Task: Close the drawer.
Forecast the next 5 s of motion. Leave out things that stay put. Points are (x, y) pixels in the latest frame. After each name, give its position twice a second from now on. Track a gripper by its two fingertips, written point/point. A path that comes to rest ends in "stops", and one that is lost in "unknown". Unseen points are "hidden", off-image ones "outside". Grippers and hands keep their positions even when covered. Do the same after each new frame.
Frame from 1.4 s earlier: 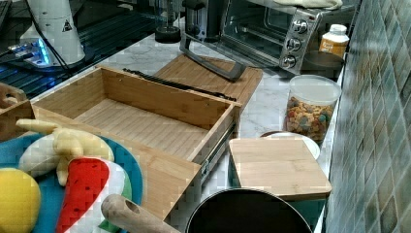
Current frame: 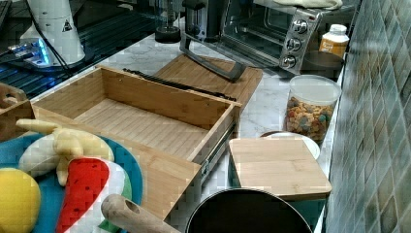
wooden drawer with black handle: (141, 125) (141, 125) (140, 126) (137, 129) (134, 131) (111, 152) (74, 184) (73, 185) (72, 187) stops
black robot gripper: outside outside (207, 81)/(210, 78) (198, 88)/(201, 85) (190, 95)/(192, 92) (170, 114)/(172, 112) (142, 142)/(145, 139) (141, 143)/(144, 140) stops

